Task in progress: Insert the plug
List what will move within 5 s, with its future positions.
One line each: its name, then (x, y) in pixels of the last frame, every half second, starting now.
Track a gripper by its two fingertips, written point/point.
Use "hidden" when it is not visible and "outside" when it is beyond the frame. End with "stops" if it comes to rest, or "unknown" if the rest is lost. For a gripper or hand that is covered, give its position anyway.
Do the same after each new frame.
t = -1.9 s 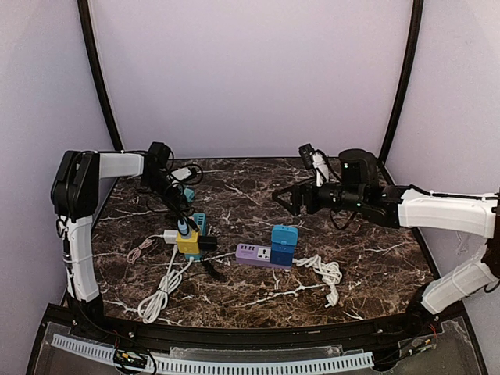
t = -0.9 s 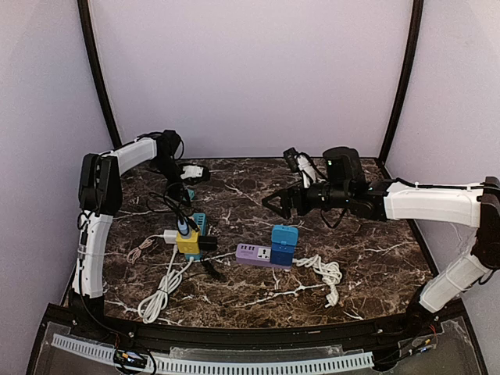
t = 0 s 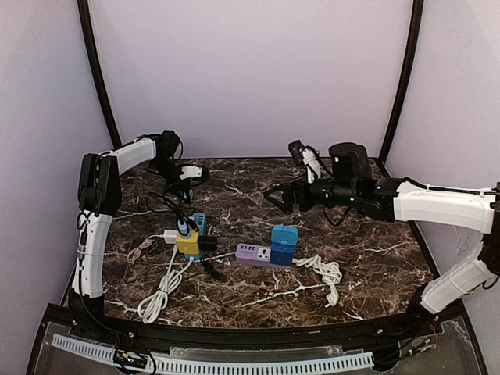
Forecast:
small teal plug: (187, 195) (177, 113) hidden hidden hidden (270, 186) (299, 195) (325, 202) (328, 202) (330, 205) (327, 212)
knotted white cord: (325, 275) (325, 275) (325, 275) (325, 275) (325, 275) (325, 275) (325, 275) (325, 275) (325, 275) (324, 273) (320, 266)
robot's left gripper: (190, 191)/(189, 196) (180, 106)/(183, 112) (214, 148)/(212, 159) (231, 165)/(229, 176) (235, 168)/(234, 179) (240, 166)/(236, 209) (259, 212)/(250, 248) (274, 222)/(268, 251) (278, 233)/(274, 252) (281, 236)/(279, 249) (273, 228)/(276, 241)
robot's right gripper: (265, 195)/(286, 185) (287, 150)/(304, 143) (257, 150)/(271, 149) (234, 170)/(243, 166) (226, 180)/(232, 176) (237, 186)/(240, 184) (307, 193)/(311, 192) (323, 202)/(328, 200) (327, 203)/(332, 200) (330, 204)/(335, 202) (327, 211)/(332, 208)

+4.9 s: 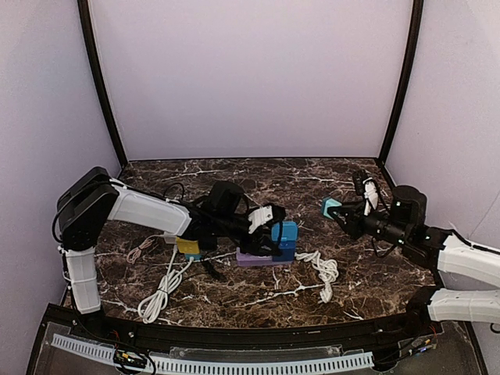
small teal plug: (331, 208) (304, 234) (290, 243) (289, 241) (287, 238) (283, 239) (282, 240) (282, 241) (283, 239) (283, 234) (280, 234)
purple power strip: (264, 255) (252, 243) (249, 244) (251, 242) (248, 244) (248, 245) (250, 245) stops
blue cube socket adapter: (284, 241) (269, 220) (262, 219) (262, 220) (262, 220) (263, 220) (265, 218) stops
knotted white cord: (323, 272) (308, 239) (301, 230) stops
robot's left gripper: (275, 232)/(277, 244) (253, 213)/(261, 223) (246, 222)/(259, 243) (241, 221)/(249, 250) (242, 215)/(245, 237) (250, 220)/(253, 232) (253, 217)/(257, 227) (255, 215)/(259, 225) stops
robot's right gripper: (330, 209)/(335, 206) (297, 246)/(301, 241) (287, 245)/(291, 240) (285, 245)/(289, 239) (285, 242)/(289, 236) (281, 244)/(286, 238) (277, 245)/(281, 239) (280, 243)/(285, 238) (281, 241)/(286, 236) (280, 237)/(285, 232) (278, 236)/(282, 231)

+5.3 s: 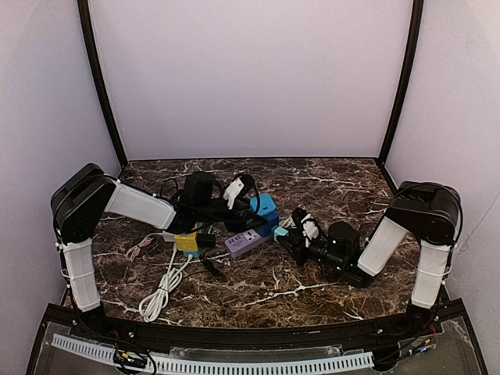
small teal plug: (280, 234) (281, 233) (282, 233) (282, 231) (282, 227) (282, 227) (281, 228) (281, 229) (282, 231) (285, 223) (291, 224)
purple power strip: (249, 241) (249, 240) (250, 239) (250, 238) (251, 240) (250, 236) (249, 232) (248, 228) stops
thin pink cable: (139, 248) hidden hidden hidden (138, 230) (138, 230) (138, 230) (138, 230) (138, 230) (140, 229) (141, 227)
robot's left gripper: (252, 206)/(260, 219) (250, 207)/(261, 220) (245, 229)/(258, 244) (241, 229)/(255, 244) (240, 219)/(254, 235) (242, 214)/(258, 228) (248, 212)/(260, 224) (253, 218)/(257, 221) (246, 217)/(254, 226) (243, 212)/(251, 231) (242, 221)/(248, 239)
robot's right gripper: (278, 236)/(283, 231) (278, 236)/(283, 231) (279, 236)/(284, 231) (279, 233)/(284, 228) (279, 229)/(284, 225) (279, 229)/(284, 225) (279, 229)/(284, 225) (277, 232)/(282, 228) (279, 234)/(284, 229) (282, 226)/(287, 221) (287, 226)/(293, 221)

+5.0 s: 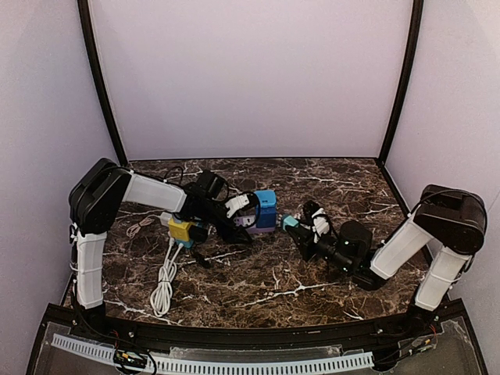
small teal plug: (291, 224) (292, 227) (289, 235) (285, 243) (286, 240) (287, 236) (287, 233) (287, 231) stops
purple power strip: (250, 224) (255, 238) (257, 240) (259, 241) (259, 240) (259, 239) (259, 238) stops
blue cube socket adapter: (265, 209) (270, 219) (272, 218) (273, 217) (273, 216) (273, 215) stops
robot's left gripper: (242, 221)/(248, 238) (247, 236)/(253, 245) (248, 234)/(256, 243) (250, 234)/(258, 241) (250, 233)/(259, 240) (251, 232)/(260, 239) (251, 231)/(260, 239) (251, 231)/(260, 238) (251, 231)/(260, 238) (252, 230)/(261, 237) (254, 227)/(267, 243)
robot's right gripper: (287, 226)/(293, 221) (289, 229)/(294, 224) (285, 242)/(290, 238) (282, 246)/(287, 241) (282, 237)/(287, 232) (284, 238)/(290, 233) (284, 233)/(289, 229) stops

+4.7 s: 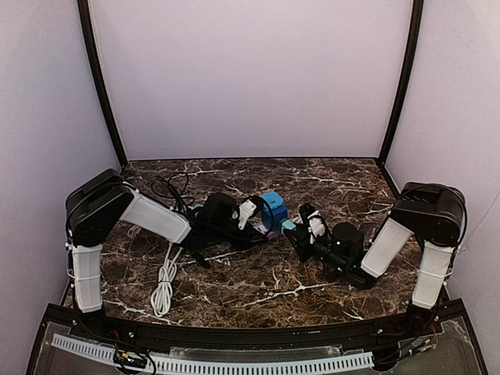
robot's left gripper: (253, 229)/(262, 237) (257, 220)/(272, 238) (254, 211)/(267, 224) (262, 211)/(272, 221) (263, 210)/(272, 219) stops

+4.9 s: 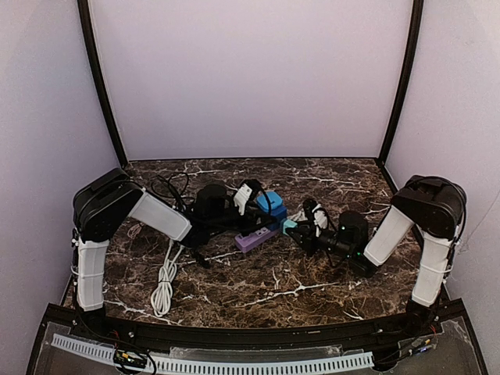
small teal plug: (290, 227) (289, 225) (288, 223) (287, 222) (300, 218) (294, 220) (291, 221) (288, 223) (285, 222) (281, 219) (276, 215)
blue cube socket adapter: (272, 210) (271, 209) (271, 208) (270, 206) (270, 209) (270, 209) (270, 209) (270, 209) (268, 207) (265, 204) (261, 202)
knotted white cord: (309, 223) (308, 222) (307, 221) (305, 220) (305, 220) (305, 220) (305, 220) (305, 220) (304, 218) (300, 216) (296, 213)
robot's left gripper: (263, 211)/(269, 217) (263, 210)/(270, 217) (262, 209)/(269, 216) (261, 209)/(268, 215) (261, 210)/(268, 216) (261, 210)/(268, 216) (261, 210)/(268, 216) (261, 210)/(268, 216) (259, 209)/(267, 215) (258, 208)/(265, 214) (254, 205)/(261, 210)
robot's right gripper: (288, 228)/(292, 224) (288, 227)/(293, 223) (287, 225)/(291, 220) (285, 224)/(290, 219) (296, 221)/(301, 217) (291, 224)/(296, 219) (287, 226)/(291, 221) (285, 226)/(289, 221) (283, 225)/(288, 220) (279, 222)/(283, 217) (274, 218)/(279, 214)

